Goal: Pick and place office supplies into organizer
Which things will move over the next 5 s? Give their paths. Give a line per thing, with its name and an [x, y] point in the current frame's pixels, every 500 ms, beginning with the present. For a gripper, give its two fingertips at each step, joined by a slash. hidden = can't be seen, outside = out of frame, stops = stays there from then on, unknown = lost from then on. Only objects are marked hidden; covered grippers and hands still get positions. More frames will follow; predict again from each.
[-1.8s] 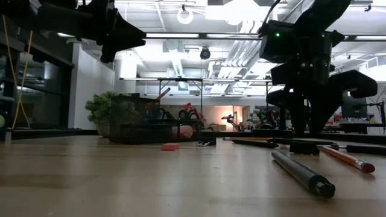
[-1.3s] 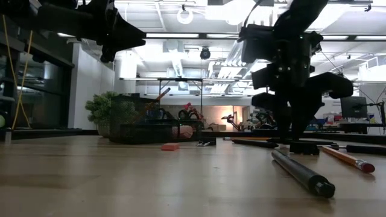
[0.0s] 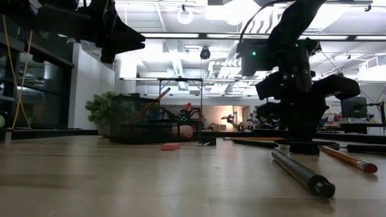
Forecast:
slim black pen: [306, 143] [306, 143] [258, 114] [173, 58] [147, 61] [139, 85] [129, 108] [127, 113] stops
robot's left gripper: [145, 46]/[145, 40] [145, 46]/[145, 41] [144, 45]/[144, 39] [136, 21]/[135, 14] [126, 5]/outside [127, 9]/[125, 2] [127, 12]/[126, 5] [127, 16]/[126, 10] [127, 26]/[127, 21] [130, 33]/[130, 27] [129, 36]/[127, 29]
robot's right gripper: [306, 148]/[300, 149] [304, 150]/[302, 150] [253, 116]/[252, 117] [163, 47]/[163, 48] [143, 55]/[143, 56] [142, 70]/[142, 72] [142, 72]/[143, 75] [159, 47]/[159, 51] [222, 94]/[221, 97] [271, 109]/[269, 112] [298, 97]/[298, 103]

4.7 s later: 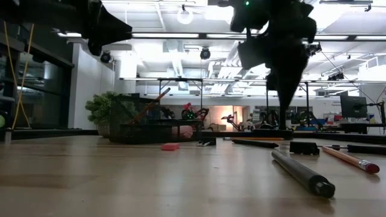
robot's left gripper: [132, 36]/[132, 30] [126, 37]/[122, 30] [124, 33]/[118, 27] [122, 39]/[116, 34] [119, 38]/[112, 32] [118, 40]/[111, 35] stops
robot's right gripper: [284, 105]/[283, 109] [284, 86]/[287, 94] [251, 53]/[261, 64] [278, 69]/[286, 72] [256, 106]/[258, 106] [287, 119]/[290, 119] [308, 91]/[311, 92] [301, 99]/[304, 99] [299, 114]/[302, 114] [349, 146]/[349, 146] [282, 109]/[283, 109]

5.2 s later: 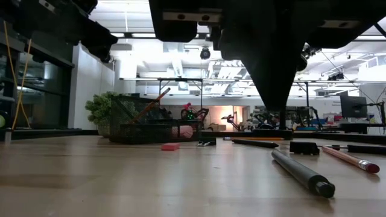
dark grey pen: [301, 172] [301, 172] [300, 173] [283, 170] [265, 164] [246, 157] [223, 141] [193, 111] [163, 80] [142, 62] [138, 62]
robot's left gripper: [116, 39]/[109, 34] [116, 39]/[108, 33] [113, 45]/[106, 38] [113, 45]/[106, 38] [113, 45]/[106, 38] [113, 45]/[106, 38] [112, 45]/[105, 38] [108, 48]/[100, 40] [97, 36]/[87, 27] outside outside
robot's right gripper: [275, 109]/[276, 109] [287, 136]/[315, 134] [276, 172]/[296, 170] [263, 193]/[283, 192] [260, 199]/[270, 198] [249, 169]/[255, 169] [224, 141]/[230, 141] [186, 83]/[190, 83] [164, 66]/[166, 66] [140, 62]/[142, 62] [136, 65]/[137, 66]

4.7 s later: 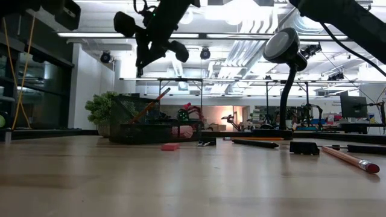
dark grey pen: [139, 63] [136, 61] [127, 45] [118, 29] [109, 13] [101, 1] stops
robot's left gripper: outside outside [98, 19]/[95, 12] [98, 1]/outside outside outside outside outside outside outside outside
robot's right gripper: [138, 65]/[139, 65] [134, 65]/[136, 66] [128, 48]/[130, 49] [110, 5]/[112, 7] outside stops

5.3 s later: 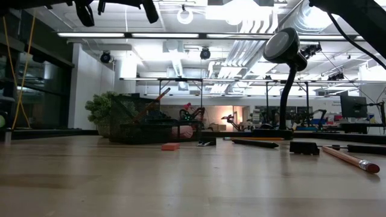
dark grey pen: [103, 1] [103, 1] [108, 5] [120, 15] [132, 25] [135, 50] [140, 70] [143, 79] [141, 106] [141, 112] [141, 112]
robot's left gripper: outside outside outside [128, 5]/[127, 4] [139, 20]/[138, 20] [140, 49]/[141, 48] [149, 64]/[149, 64] [150, 75]/[151, 75] [149, 77]/[151, 74] [152, 54]/[152, 50] [144, 32]/[143, 29]
robot's right gripper: outside outside/[119, 12] [172, 18]/[182, 23] [183, 22]/[193, 27] [192, 19]/[201, 23] [192, 17]/[202, 22] [189, 14]/[199, 19] [187, 12]/[197, 18] [187, 12]/[197, 17] [207, 21]/[217, 25] [218, 53]/[227, 54]

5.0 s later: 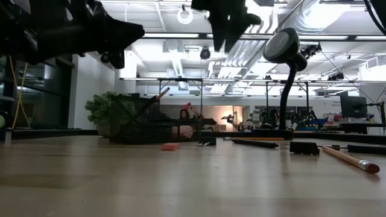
robot's left gripper: [144, 32]/[143, 29] [133, 33]/[132, 32] [137, 15]/[136, 14] [139, 13]/[139, 12] [140, 18]/[140, 17] stops
robot's right gripper: [218, 53]/[227, 54] [233, 94]/[243, 95] [244, 115]/[254, 115] [236, 129]/[246, 128] [236, 135]/[246, 135] [237, 139]/[247, 139] [237, 142]/[247, 142] [239, 143]/[249, 142] [238, 141]/[248, 140] [240, 135]/[246, 135] [238, 135]/[241, 135]

